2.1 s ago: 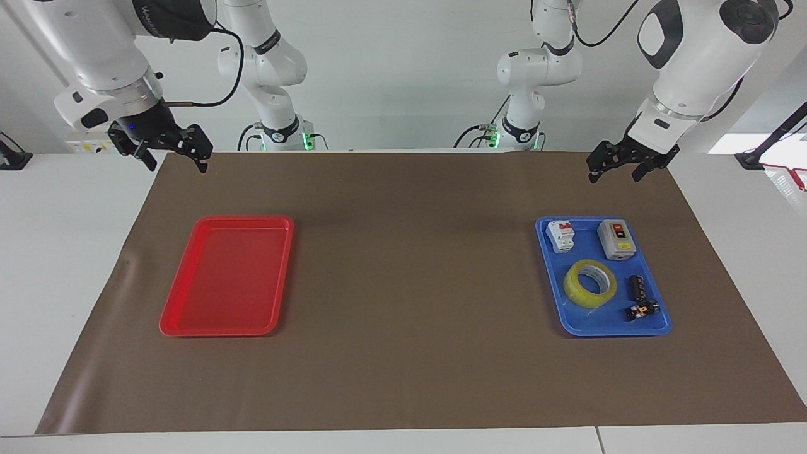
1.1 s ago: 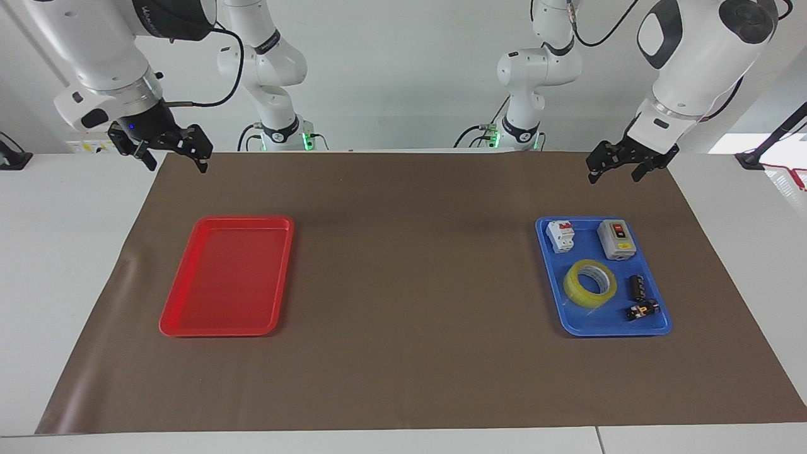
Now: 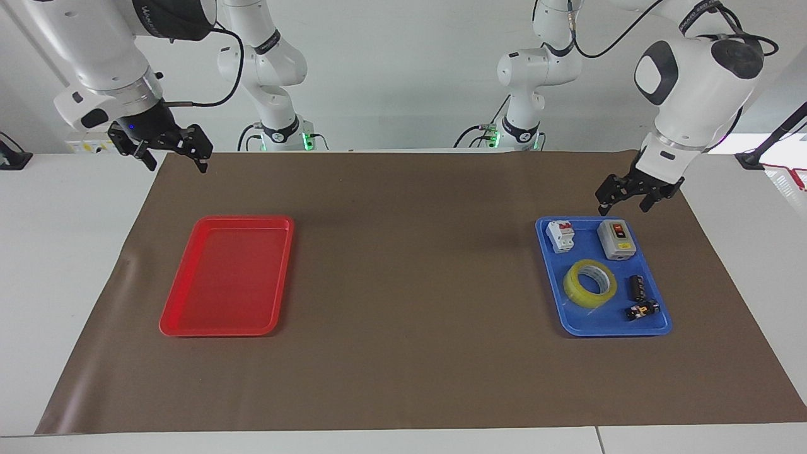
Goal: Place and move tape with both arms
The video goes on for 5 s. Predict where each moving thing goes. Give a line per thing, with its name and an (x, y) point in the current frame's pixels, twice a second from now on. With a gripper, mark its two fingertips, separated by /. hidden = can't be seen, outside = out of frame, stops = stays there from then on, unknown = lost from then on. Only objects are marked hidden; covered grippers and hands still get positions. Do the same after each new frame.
yellow tape roll: (590, 284) (590, 284) (590, 284) (589, 281) (563, 267) (441, 261) (390, 269) (397, 270) stops
robot's left gripper: (606, 214)/(644, 210) (612, 265)/(644, 258) (601, 274)/(617, 270) (600, 273)/(607, 271) (591, 256)/(598, 254) (447, 250)/(454, 247) (402, 260)/(409, 257) (407, 260)/(424, 251) (523, 237)/(557, 221) (603, 174)/(643, 169) (607, 171)/(646, 166)
robot's right gripper: (155, 167)/(202, 169) (155, 167)/(202, 169) (155, 167)/(202, 169) (155, 167)/(202, 169) (155, 167)/(202, 169) (155, 167)/(202, 169) (155, 167)/(202, 169) (157, 168)/(204, 170) (166, 171)/(214, 170) (277, 231)/(319, 221) (355, 262)/(389, 254)

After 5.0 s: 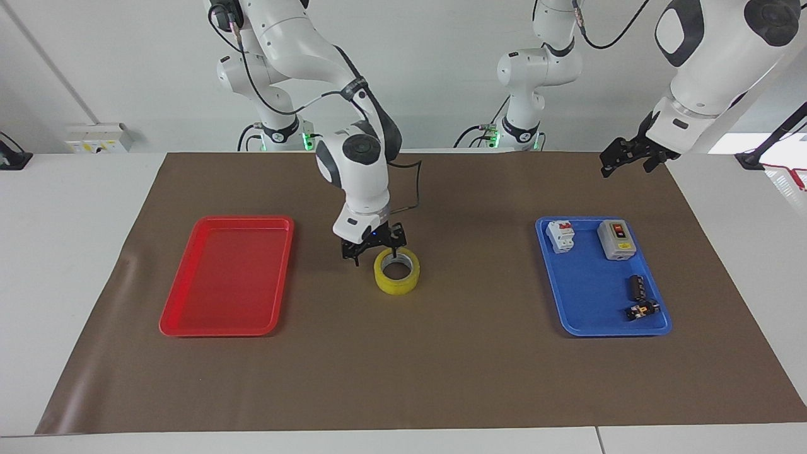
yellow tape roll: (397, 270) (397, 270) (392, 268) (346, 261) (257, 261) (232, 261) stops
robot's right gripper: (357, 264)/(391, 256) (362, 282)/(393, 275) (372, 283)/(379, 281) (334, 271)/(343, 270) (226, 273)/(235, 270) (210, 274)/(218, 271) (211, 275)/(219, 272) (190, 270)/(226, 262) (166, 184)/(211, 187) (141, 159)/(185, 167) (149, 164)/(192, 173)

